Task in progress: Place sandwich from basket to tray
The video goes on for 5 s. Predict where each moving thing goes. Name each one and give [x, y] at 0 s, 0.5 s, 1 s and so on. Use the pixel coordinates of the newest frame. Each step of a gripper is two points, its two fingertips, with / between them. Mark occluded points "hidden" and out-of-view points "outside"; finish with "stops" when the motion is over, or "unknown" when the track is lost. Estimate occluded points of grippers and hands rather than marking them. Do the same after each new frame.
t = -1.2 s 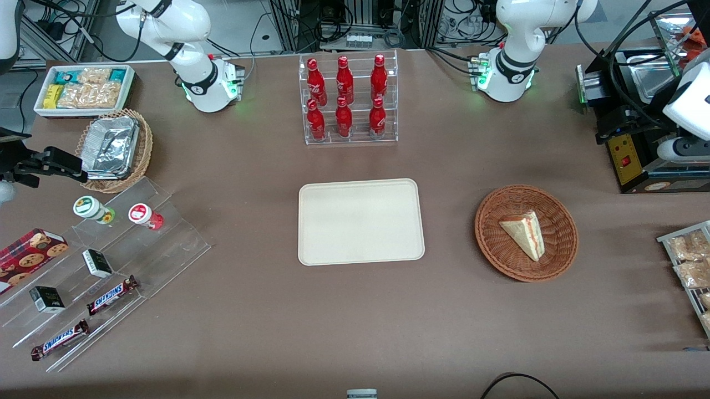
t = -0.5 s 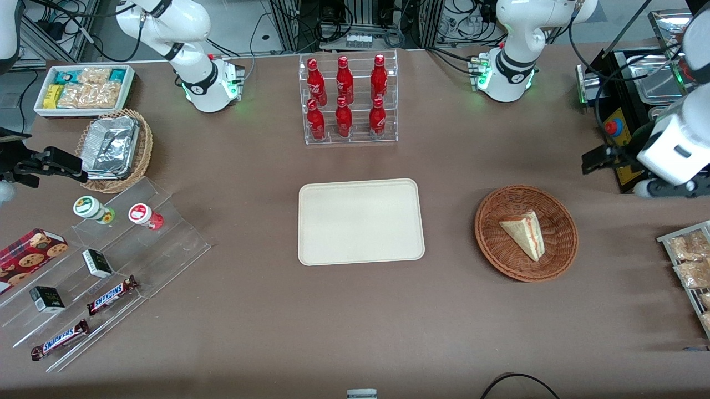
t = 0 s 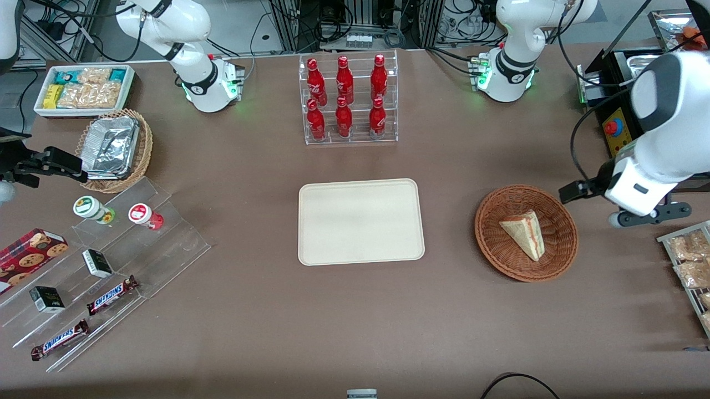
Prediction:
triangular sandwich: [525, 234] [525, 234] [525, 234] [525, 234] [525, 234] [534, 230] [490, 223] [444, 221] [398, 218] [359, 216] [358, 216]
gripper: [564, 200]/[602, 193] [540, 223]/[569, 209] [522, 222]/[549, 208] [517, 229]/[543, 216] [516, 230]/[534, 220] [529, 222]/[538, 217] [489, 208]/[496, 206] [406, 206]/[412, 205] [371, 207]/[377, 207] [358, 203]/[364, 204] [357, 205]/[363, 205]

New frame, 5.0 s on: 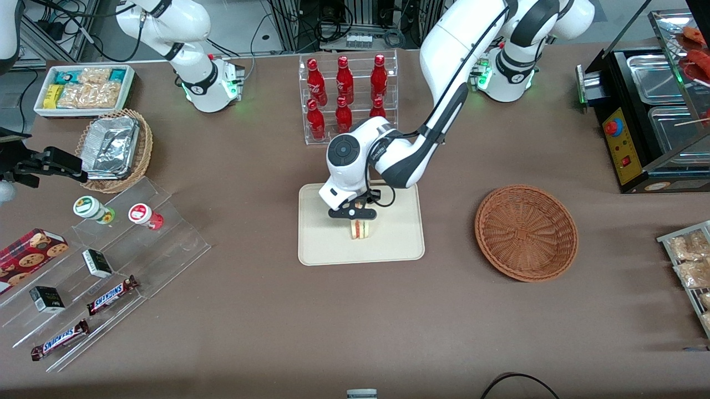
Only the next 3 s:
gripper: [357, 205]/[363, 205] [348, 209]/[373, 208] [401, 200]/[437, 192] [476, 161]/[519, 152] [561, 119]/[609, 115] [610, 100]/[660, 99] [607, 111]/[656, 113]

